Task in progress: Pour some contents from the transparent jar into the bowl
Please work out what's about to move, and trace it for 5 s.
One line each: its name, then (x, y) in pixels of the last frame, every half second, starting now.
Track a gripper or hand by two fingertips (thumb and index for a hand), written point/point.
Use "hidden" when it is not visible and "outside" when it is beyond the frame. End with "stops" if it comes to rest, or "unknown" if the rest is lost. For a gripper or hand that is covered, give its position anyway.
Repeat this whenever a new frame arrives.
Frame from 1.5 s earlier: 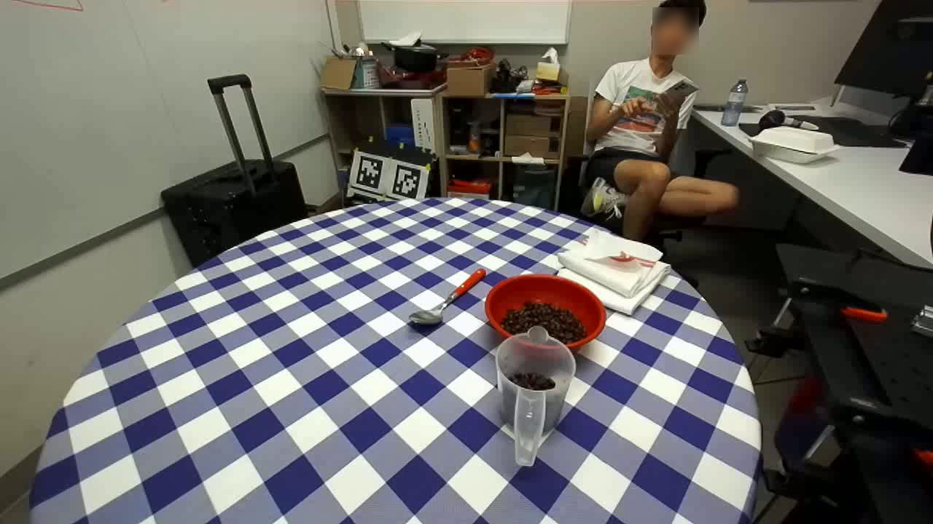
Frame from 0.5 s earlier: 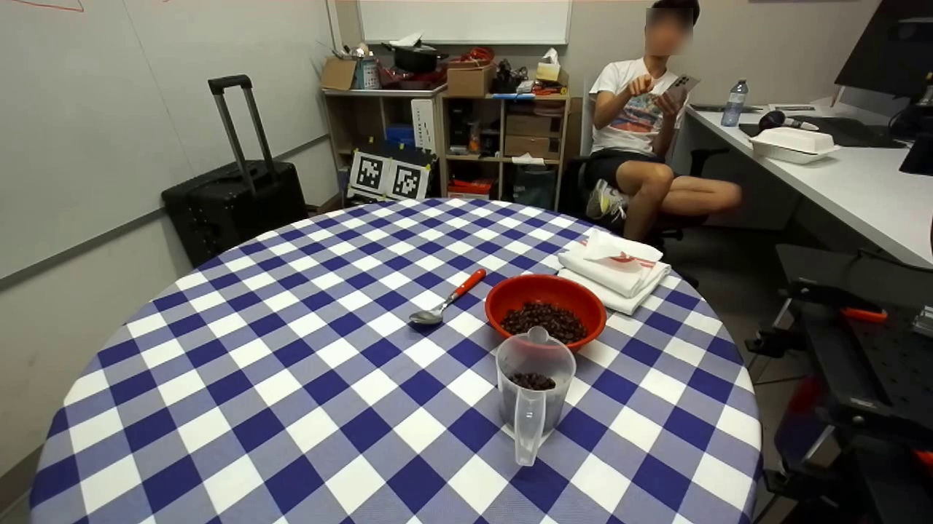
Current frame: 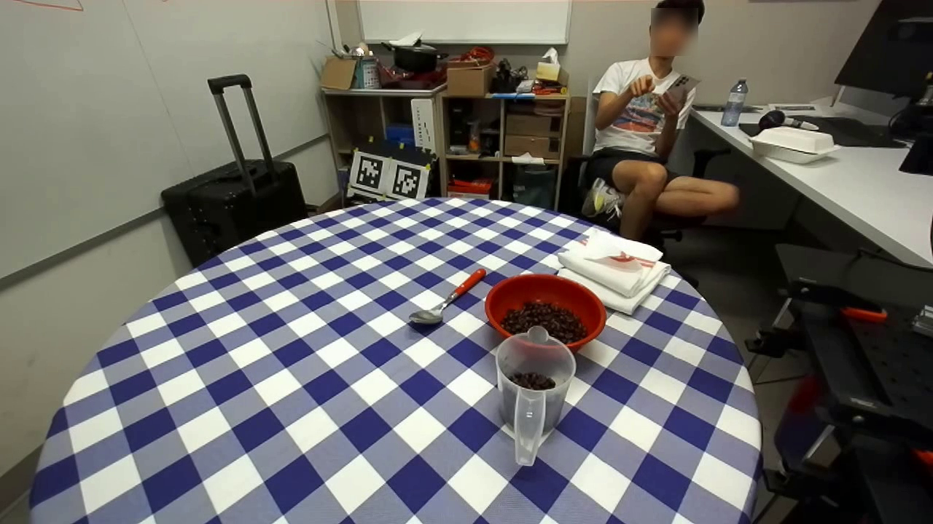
gripper: outside outside (487, 36)/(593, 16) (443, 115)/(534, 105) (401, 131)/(494, 130) (408, 207)/(502, 208) (455, 270)/(550, 271) (490, 320)/(585, 330) (506, 351)/(601, 359) (506, 374)/(599, 384) (491, 376)/(580, 386)

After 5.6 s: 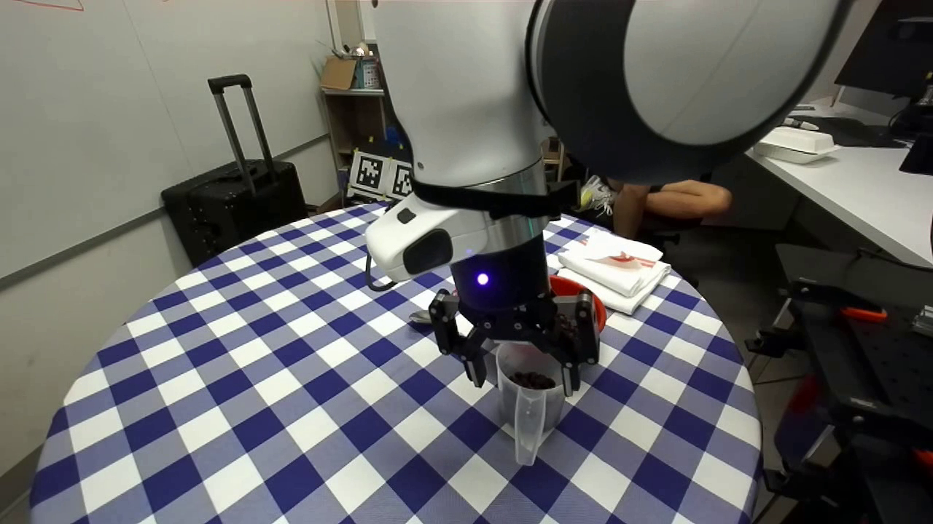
transparent plastic measuring jar: (534, 389) (532, 388) (523, 383) (497, 335) (469, 277) (475, 243) (487, 236) (501, 233) (522, 227) (516, 195) (516, 171)
gripper: (483, 381)/(565, 389) (499, 407)/(547, 411) (505, 408)/(531, 411) (479, 346)/(503, 349) (436, 256)/(458, 261) (459, 213)/(478, 217) (470, 205)/(487, 209) (505, 211)/(524, 216) (525, 192)/(543, 198) (525, 154)/(543, 159) (530, 133)/(548, 137)

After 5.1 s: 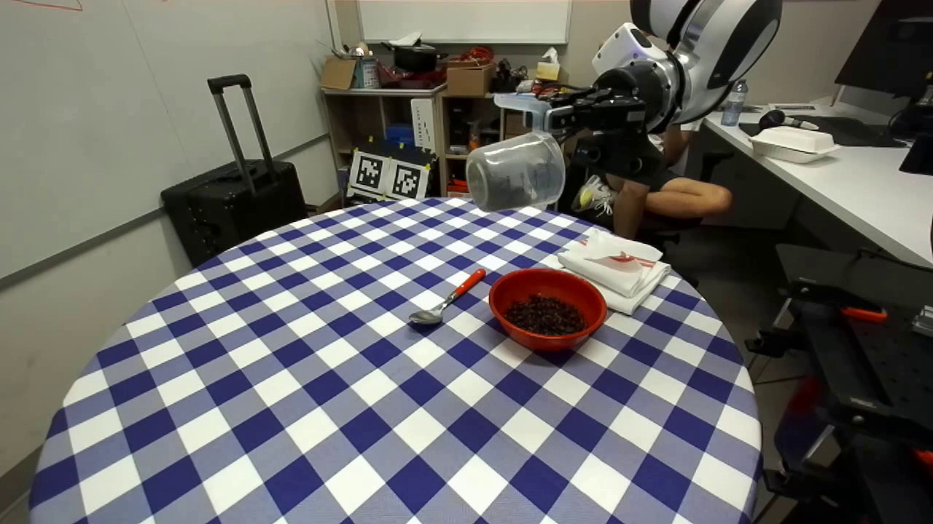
transparent plastic measuring jar: (516, 166) (517, 151) (519, 141) (521, 138) (522, 135) (527, 138) (538, 172) (515, 233) (497, 233) (491, 228) (485, 222)
gripper: (530, 126)/(549, 130) (533, 110)/(552, 113) (538, 97)/(558, 99) (541, 89)/(562, 90) (543, 84)/(564, 85) (546, 91)/(567, 93) (559, 130)/(580, 133) (520, 197)/(540, 203) (487, 207)/(507, 212) (474, 206)/(495, 207) (465, 218)/(485, 217)

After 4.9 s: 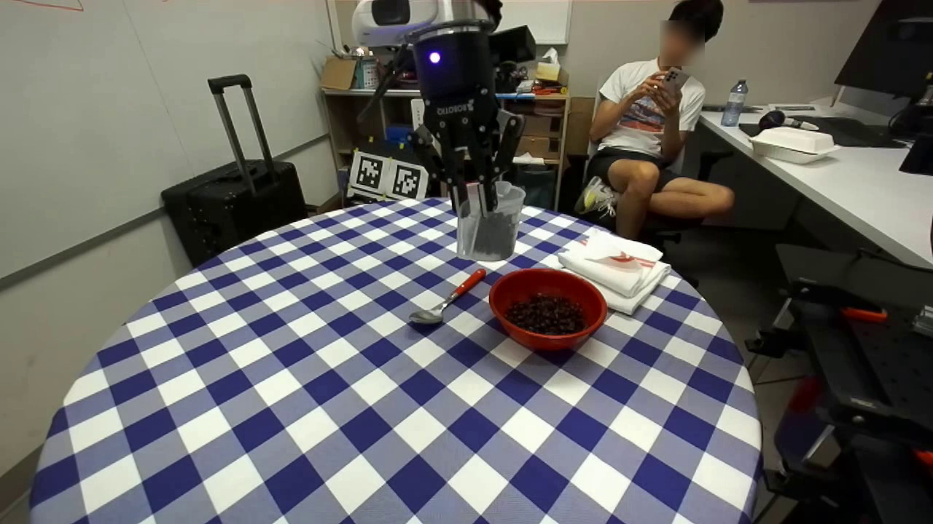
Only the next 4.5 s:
transparent plastic measuring jar: (488, 221) (461, 225) (432, 248) (420, 300) (422, 340) (428, 348) (434, 357) stops
human hand on the left: (657, 82)/(669, 73) (657, 82)/(669, 73) (656, 82)/(666, 76) (653, 82)/(662, 78) (652, 82)/(661, 76) (653, 82)/(663, 75) (654, 82)/(664, 73) (649, 88)/(659, 81) (642, 98)/(651, 92) (650, 86)/(660, 80)
gripper: (467, 217)/(488, 216) (439, 228)/(459, 228) (402, 244)/(423, 244) (391, 314)/(413, 312) (400, 361)/(422, 359) (406, 365)/(440, 362) (367, 321)/(440, 314) (450, 223)/(518, 219) (564, 173)/(632, 167) (665, 145)/(737, 138)

